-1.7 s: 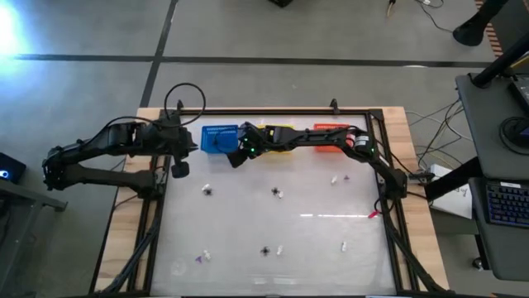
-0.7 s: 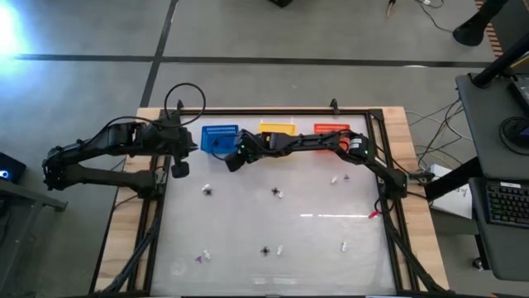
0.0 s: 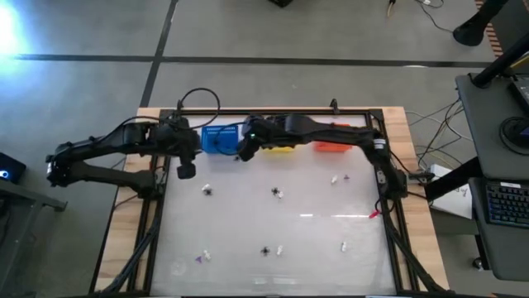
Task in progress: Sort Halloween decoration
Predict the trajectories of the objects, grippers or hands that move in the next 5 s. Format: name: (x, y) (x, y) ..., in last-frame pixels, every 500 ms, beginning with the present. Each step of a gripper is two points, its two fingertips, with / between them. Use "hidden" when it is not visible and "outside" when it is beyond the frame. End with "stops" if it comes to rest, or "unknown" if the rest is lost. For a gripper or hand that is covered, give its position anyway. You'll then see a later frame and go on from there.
robot's left gripper: (201, 149)/(202, 152) (219, 150)/(220, 157) (234, 160)/(234, 165) (234, 158)/(235, 163) (235, 159)/(236, 163) (235, 159)/(236, 161) (235, 166)/(235, 166) (236, 159)/(236, 159) (237, 161)/(238, 164) (236, 164)/(237, 168) (237, 168)/(237, 168)
robot's right gripper: (248, 140)/(254, 135) (266, 130)/(273, 125) (276, 132)/(283, 127) (279, 129)/(286, 123) stops

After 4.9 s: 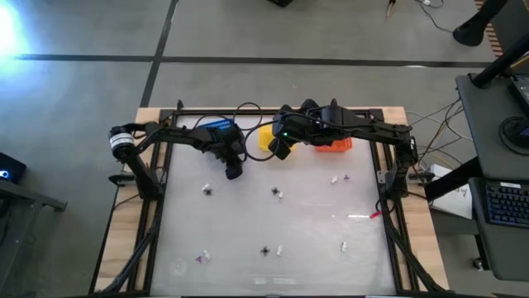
black toy spider: hidden hidden (236, 152) hidden hidden hidden (215, 142) stops
robot's left gripper: (236, 166)/(237, 169) (236, 170)/(236, 170) (235, 154)/(235, 154) (218, 135)/(218, 135) (215, 132)/(217, 135) (209, 126)/(211, 130) (196, 130)/(197, 134) (192, 157)/(193, 161) (196, 159)/(197, 163) (199, 164)/(199, 167) (200, 170)/(201, 174)
robot's right gripper: (281, 130)/(287, 123) (281, 130)/(287, 123) (281, 130)/(287, 123) (281, 130)/(287, 123) (283, 131)/(289, 124) (285, 144)/(290, 137) (280, 153)/(286, 147) (266, 165)/(273, 161) (262, 175)/(269, 171) stops

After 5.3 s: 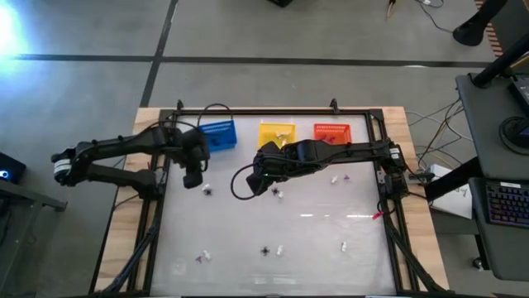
robot's left gripper: (201, 168)/(202, 172) (208, 170)/(209, 174) (206, 176)/(208, 180) (201, 184)/(203, 187) (205, 186)/(207, 190) (203, 192)/(205, 196) (204, 194)/(204, 195) (215, 187)/(215, 187) (241, 153)/(241, 153) (247, 145)/(247, 145) (259, 135)/(259, 135)
robot's right gripper: (261, 176)/(268, 171) (261, 176)/(268, 171) (262, 177)/(268, 171) (262, 177)/(268, 171) (263, 178)/(268, 171) (264, 178)/(268, 171) (267, 178)/(272, 171) (270, 170)/(275, 163) (272, 166)/(277, 159) (271, 163)/(277, 156) (271, 154)/(277, 148)

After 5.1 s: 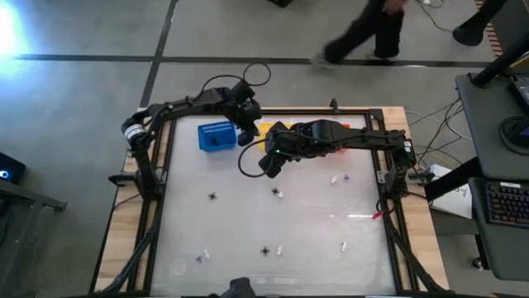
robot's left gripper: (258, 134)/(258, 134) (261, 135)/(261, 135) (266, 132)/(266, 135) (257, 135)/(257, 140) (238, 130)/(238, 135) (219, 135)/(218, 140) (207, 135)/(207, 140) (198, 139)/(197, 145) (195, 139)/(194, 145) (193, 142)/(191, 148) (191, 142)/(190, 148)
robot's right gripper: (271, 154)/(277, 148) (271, 152)/(278, 146) (271, 151)/(278, 146) (271, 152)/(277, 146) (273, 153)/(280, 148) (281, 170)/(287, 164) (294, 189)/(301, 183) (298, 208)/(305, 205) (296, 227)/(304, 226) (300, 234)/(308, 233) (323, 242)/(334, 242)

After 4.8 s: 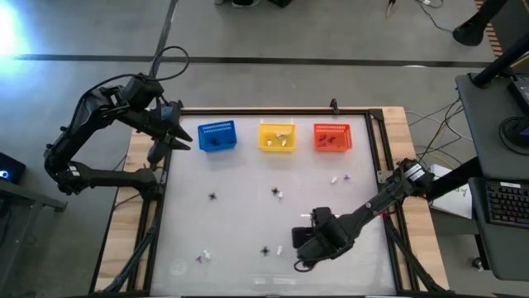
robot's left gripper: (191, 142)/(190, 148) (191, 142)/(190, 148) (191, 142)/(190, 149) (193, 146)/(191, 152) (192, 145)/(190, 152) (197, 139)/(195, 146) (199, 134)/(199, 140) (202, 134)/(202, 141) (199, 140)/(199, 145) (198, 140)/(199, 146) (193, 153)/(194, 158)
robot's right gripper: (311, 238)/(322, 237) (332, 248)/(343, 249) (340, 244)/(351, 245) (339, 248)/(344, 249) (335, 255)/(336, 255) (309, 230)/(309, 230) (295, 190)/(295, 190) (287, 149)/(287, 149) (286, 135)/(287, 135) (283, 133)/(287, 131) (276, 125)/(281, 122)

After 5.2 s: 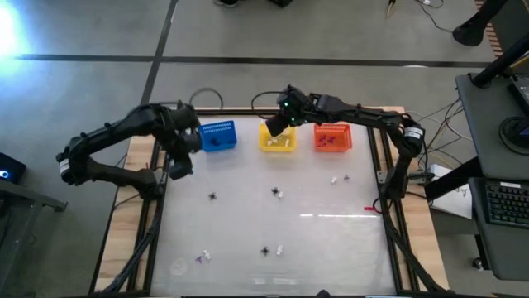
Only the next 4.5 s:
white toy ghost: (207, 255) (207, 255) (207, 255) (207, 255) hidden hidden hidden hidden hidden (243, 153)
robot's left gripper: (191, 169)/(192, 174) (187, 199)/(187, 204) (198, 219)/(196, 225) (205, 234)/(202, 241) (208, 250)/(205, 257) (207, 250)/(205, 258) (206, 253)/(205, 254) (214, 240)/(214, 240) (231, 199)/(231, 199) (239, 164)/(239, 164)
robot's right gripper: (276, 120)/(281, 118) (277, 114)/(282, 111) (278, 117)/(284, 113) (279, 131)/(285, 127) (277, 140)/(283, 135) (275, 148)/(281, 143) (275, 149)/(281, 144) (277, 146)/(283, 141) (287, 131)/(294, 126) (292, 117)/(299, 113)

